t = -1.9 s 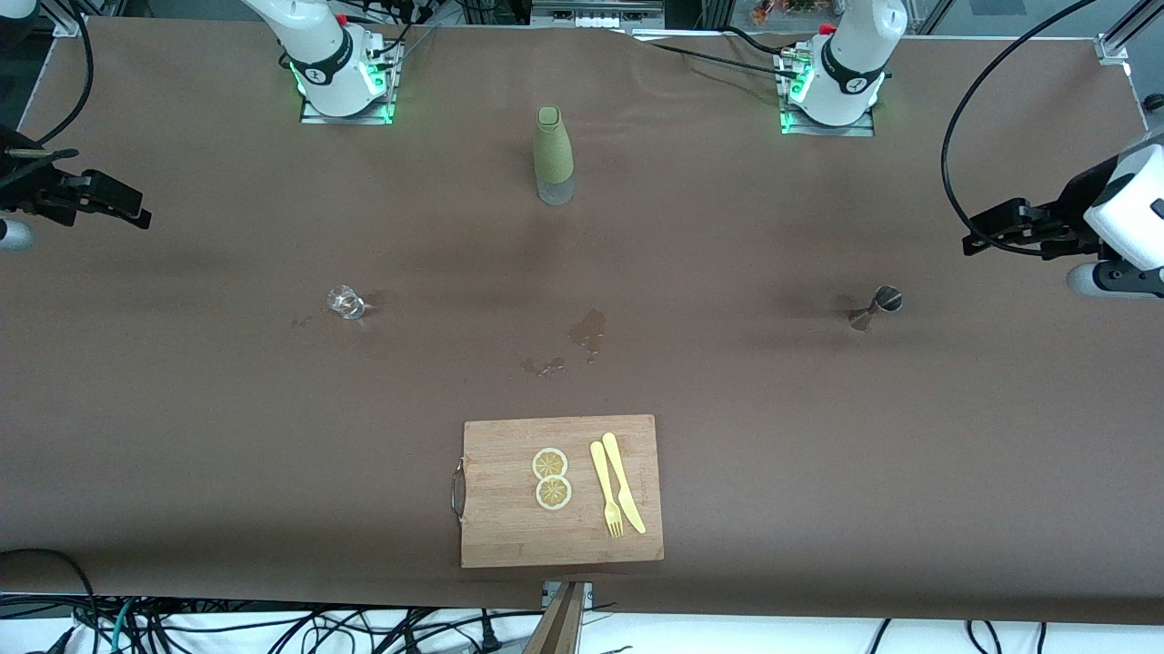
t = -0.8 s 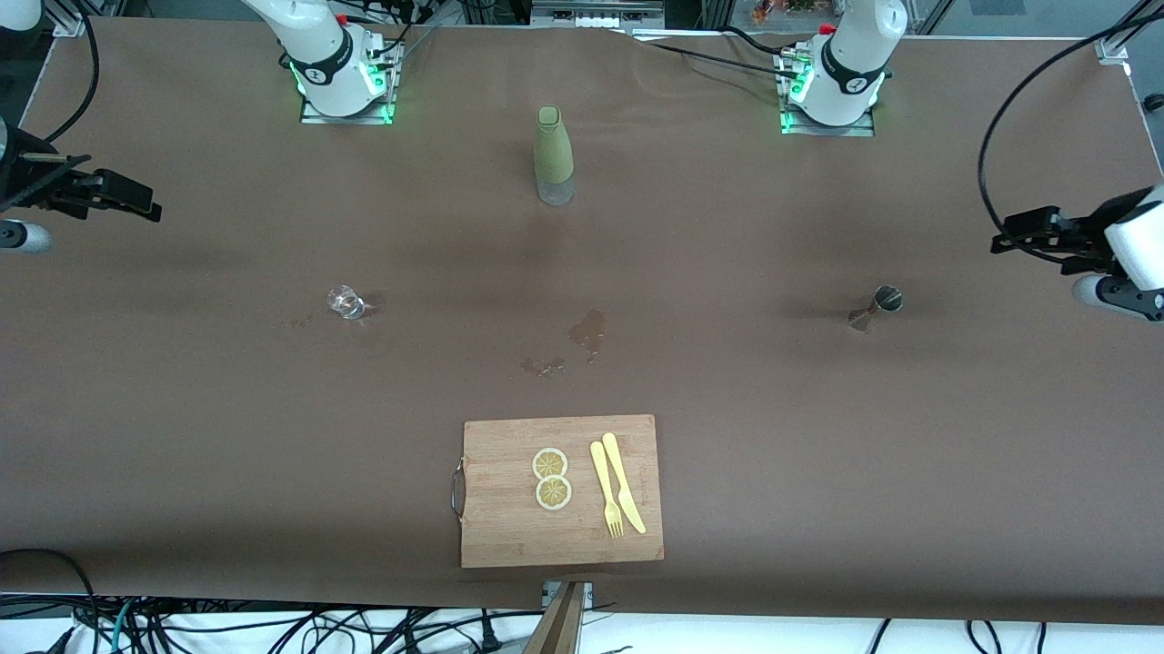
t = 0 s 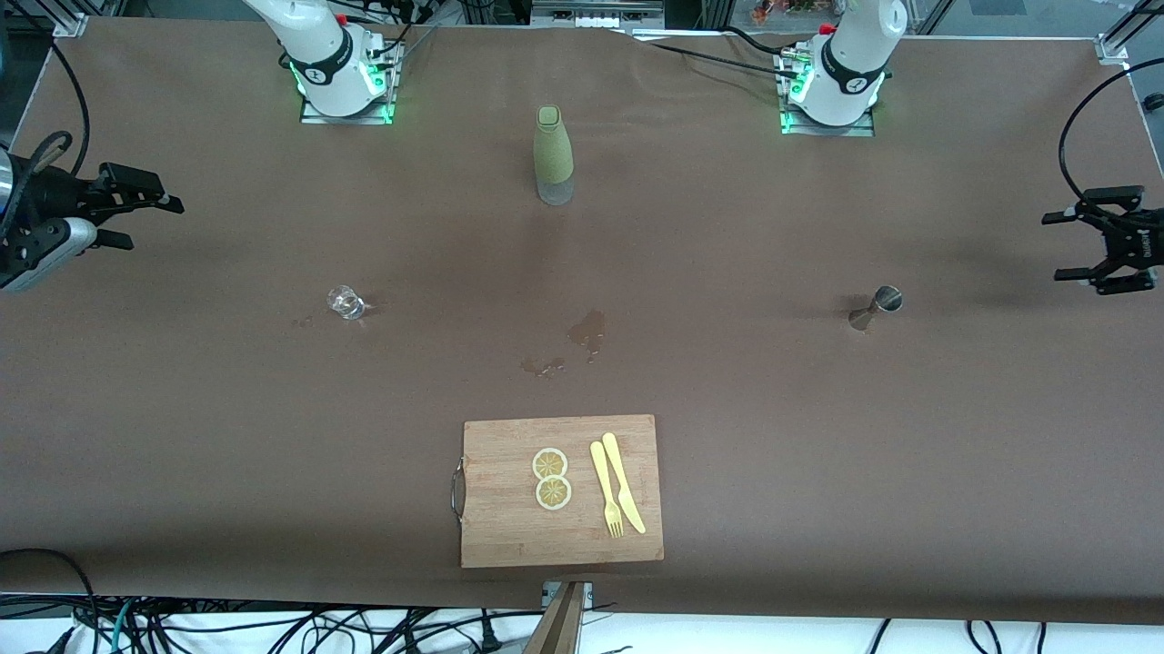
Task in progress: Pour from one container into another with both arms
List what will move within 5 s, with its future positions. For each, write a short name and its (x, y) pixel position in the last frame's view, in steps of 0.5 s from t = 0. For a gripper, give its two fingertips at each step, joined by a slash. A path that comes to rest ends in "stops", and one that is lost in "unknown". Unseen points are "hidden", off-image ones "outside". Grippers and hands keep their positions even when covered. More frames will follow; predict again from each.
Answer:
small clear glass: (347, 303) (347, 303) (347, 303) (347, 303) (347, 303) (347, 303) (347, 303) (347, 303) (346, 300) (346, 301) (372, 322)
metal jigger: (877, 307) (877, 307) (877, 307) (877, 307) (877, 307) (877, 307) (877, 307) (875, 309) (869, 307) (841, 317) (765, 338)
robot's left gripper: (1043, 222)/(1055, 273) (988, 226)/(986, 279) (948, 241)/(950, 289) (912, 266)/(916, 312) (881, 282)/(883, 327) (873, 287)/(874, 333) (870, 292)/(871, 330) (867, 304)/(867, 316) (860, 305)/(860, 315) (833, 314)/(832, 324) (759, 339)/(758, 349)
robot's right gripper: (132, 242)/(178, 208) (166, 274)/(184, 222) (225, 287)/(237, 236) (291, 304)/(300, 258) (321, 317)/(332, 272) (345, 322)/(356, 278) (358, 325)/(368, 281) (365, 323)/(374, 282) (375, 313)/(378, 299) (377, 311)/(379, 303) (406, 328)/(407, 320)

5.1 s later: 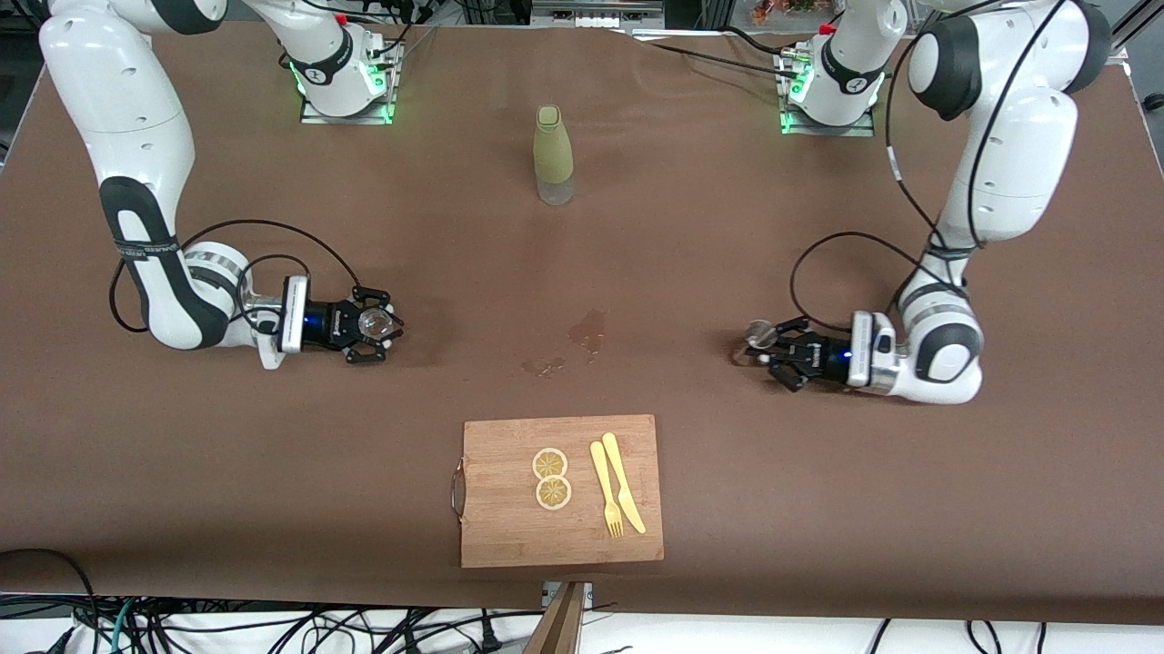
small clear glass: (376, 325) (435, 349) (467, 355) (499, 360) (519, 359) (524, 350) (527, 341) (532, 340) (532, 341) (531, 341) (520, 339)
metal jigger: (753, 342) (663, 346) (625, 340) (588, 333) (564, 332) (558, 340) (554, 346) stops
robot's left gripper: (743, 341)/(742, 352) (654, 347)/(653, 358) (596, 334)/(595, 345) (573, 327)/(573, 337) (564, 329)/(563, 340) (557, 337)/(556, 348) (554, 345)/(554, 356) stops
robot's right gripper: (412, 332)/(412, 324) (474, 353)/(474, 344) (523, 382)/(525, 373) (546, 378)/(548, 369) (544, 374)/(545, 365) (551, 362)/(552, 353) (548, 354)/(547, 345) (549, 357)/(549, 348) (546, 359)/(545, 350) (546, 358)/(545, 350) (548, 345)/(547, 336)

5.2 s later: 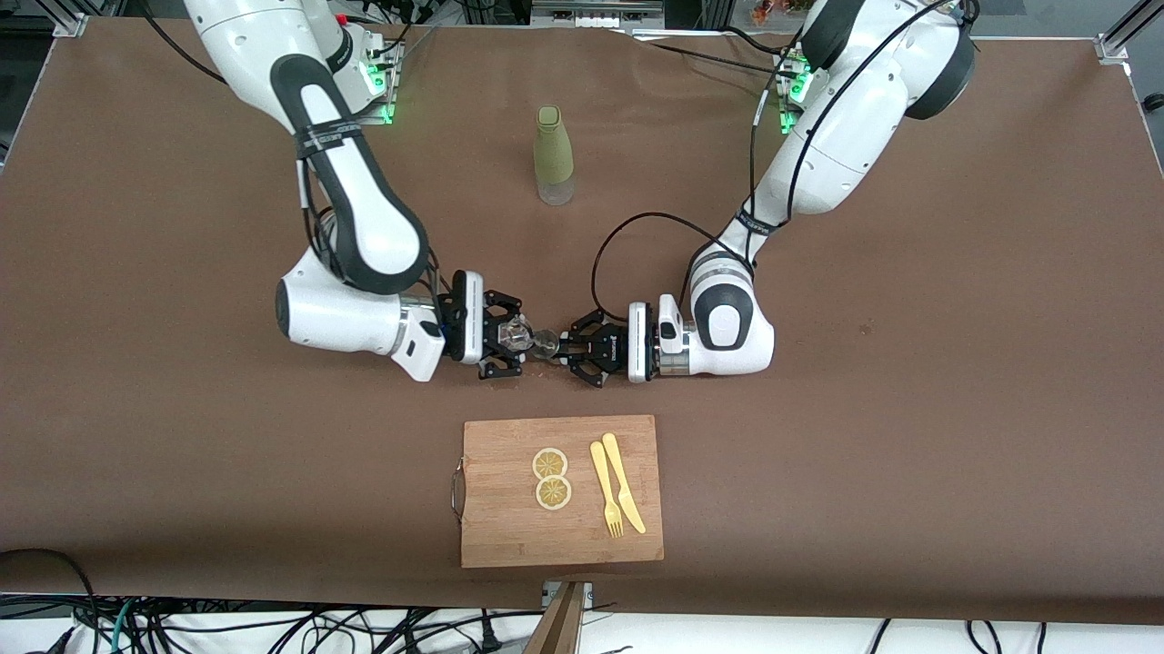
small clear glass: (516, 338) (458, 343) (381, 351) (326, 349) (317, 342) stops
metal jigger: (546, 347) (549, 350) (609, 372) (701, 379) (795, 367) (855, 340) (891, 312) stops
robot's left gripper: (546, 344)/(546, 356) (550, 348)/(549, 360) (600, 373)/(600, 384) (695, 380)/(695, 391) (788, 367)/(788, 379) (855, 335)/(855, 346) (883, 311)/(883, 321) (887, 304)/(886, 314) (882, 305)/(881, 315) (891, 304)/(890, 334) (957, 285)/(948, 334)
robot's right gripper: (539, 346)/(539, 336) (489, 346)/(489, 337) (408, 358)/(408, 348) (360, 356)/(360, 348) (349, 348)/(350, 341) (344, 356)/(346, 330) (314, 358)/(318, 312) (278, 354)/(280, 307) (218, 341)/(217, 291) (165, 308)/(170, 257) (93, 254)/(128, 213)

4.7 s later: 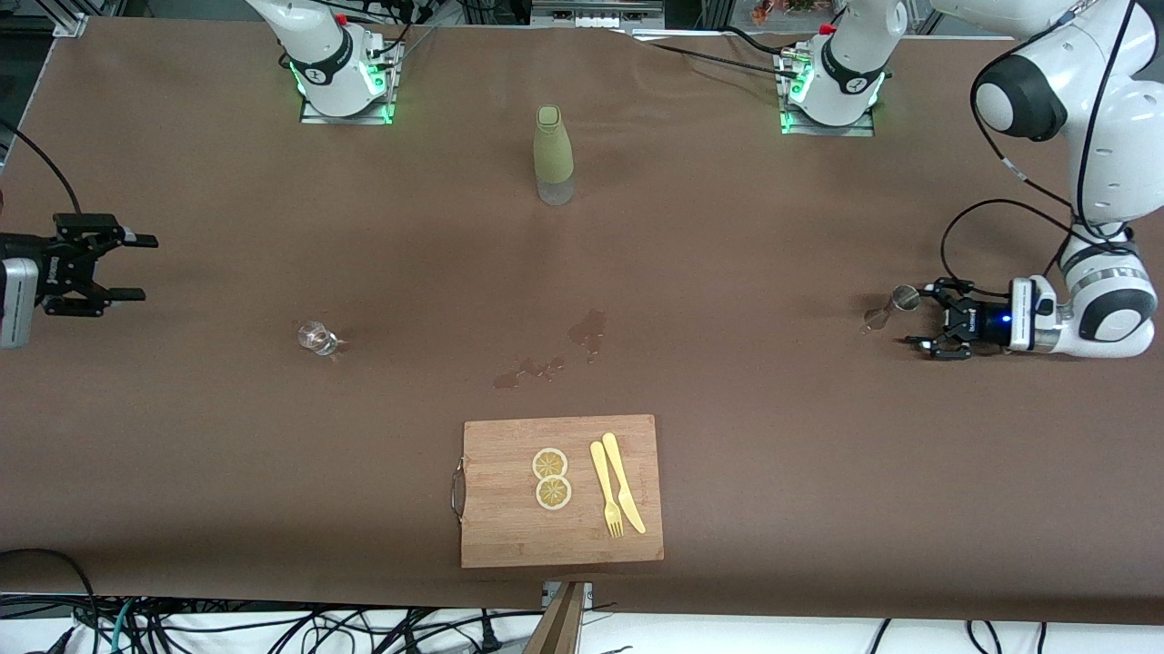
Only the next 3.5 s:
robot's left gripper: (910, 294)/(907, 337) (982, 279)/(974, 328) (1049, 249)/(1063, 291) (1059, 242)/(1103, 287) (1064, 270)/(1129, 291) (1041, 262)/(1107, 270) (1011, 247)/(1084, 252) (1007, 241)/(1081, 246)
robot's right gripper: (143, 291)/(156, 242) (78, 236)/(127, 205) (119, 234)/(186, 223) (82, 227)/(152, 226) (91, 219)/(159, 217) (81, 217)/(149, 216) stops

